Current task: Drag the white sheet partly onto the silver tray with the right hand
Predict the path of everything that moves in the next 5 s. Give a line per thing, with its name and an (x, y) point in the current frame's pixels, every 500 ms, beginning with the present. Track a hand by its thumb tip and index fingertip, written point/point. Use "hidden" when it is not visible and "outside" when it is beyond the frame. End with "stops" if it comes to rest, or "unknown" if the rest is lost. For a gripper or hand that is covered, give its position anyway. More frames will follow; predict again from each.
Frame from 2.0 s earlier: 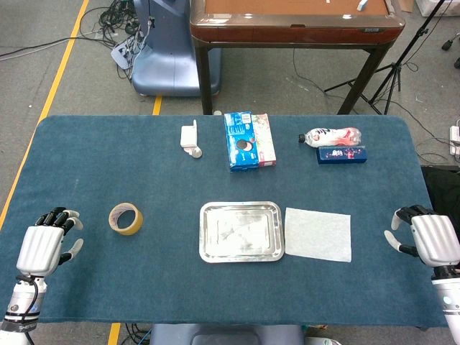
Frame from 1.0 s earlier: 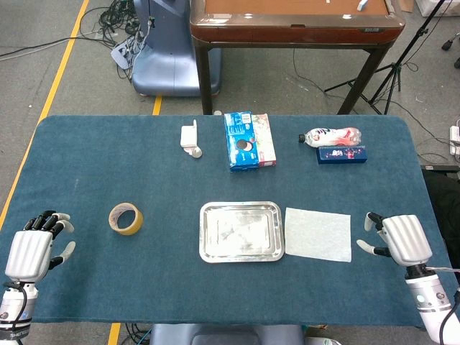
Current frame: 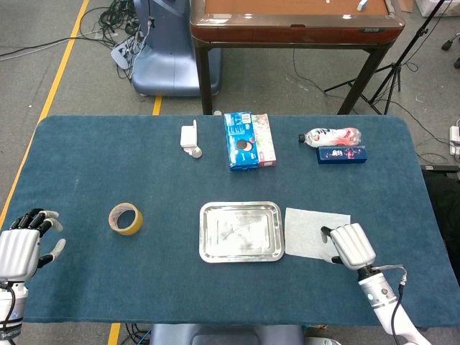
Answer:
white sheet: (318, 234) (318, 234) (318, 234) (318, 234) (318, 234) (318, 234) (318, 233) (319, 231) (320, 225) (320, 224) (320, 220)
left robot hand: (63, 240)/(61, 230) (56, 238)/(53, 229) (51, 238)/(48, 230) stops
right robot hand: (321, 254)/(325, 241) (313, 257)/(317, 244) (310, 258)/(315, 246) (310, 259)/(314, 247) (309, 259)/(315, 248) (309, 259)/(315, 249) (309, 258)/(315, 249) (310, 256)/(316, 249) (312, 248)/(316, 248) (313, 246)/(316, 246) (313, 238)/(317, 238)

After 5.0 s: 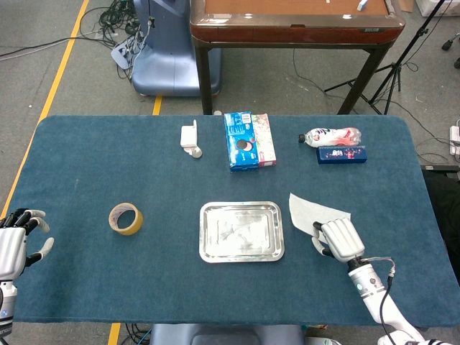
white sheet: (320, 220) (306, 221) (290, 229) stops
left robot hand: (52, 239)/(49, 231) (52, 239)/(49, 231) (48, 237)/(45, 229) (49, 238)/(46, 230) (51, 238)/(48, 230) (50, 238)/(47, 230) (48, 238)/(45, 230) (47, 238)/(43, 230) (44, 237)/(40, 229) (43, 237)/(39, 230) (38, 237)/(34, 229)
right robot hand: (313, 238)/(317, 238) (302, 231)/(305, 231) (281, 231)/(284, 229) (288, 226)/(291, 224) (295, 225)/(298, 223) (288, 226)/(285, 218) (285, 226)/(281, 216) (289, 238)/(266, 203) (286, 242)/(264, 212) (285, 243)/(264, 218) (282, 246)/(262, 222)

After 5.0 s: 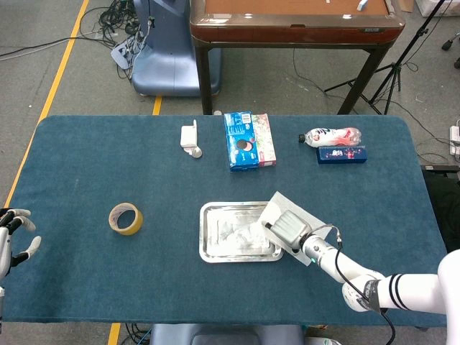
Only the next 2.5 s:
right robot hand: (282, 246)/(262, 222) (275, 252)/(254, 227) (274, 251)/(253, 225) (279, 245)/(261, 223) (295, 231)/(290, 226) (307, 229)/(304, 227)

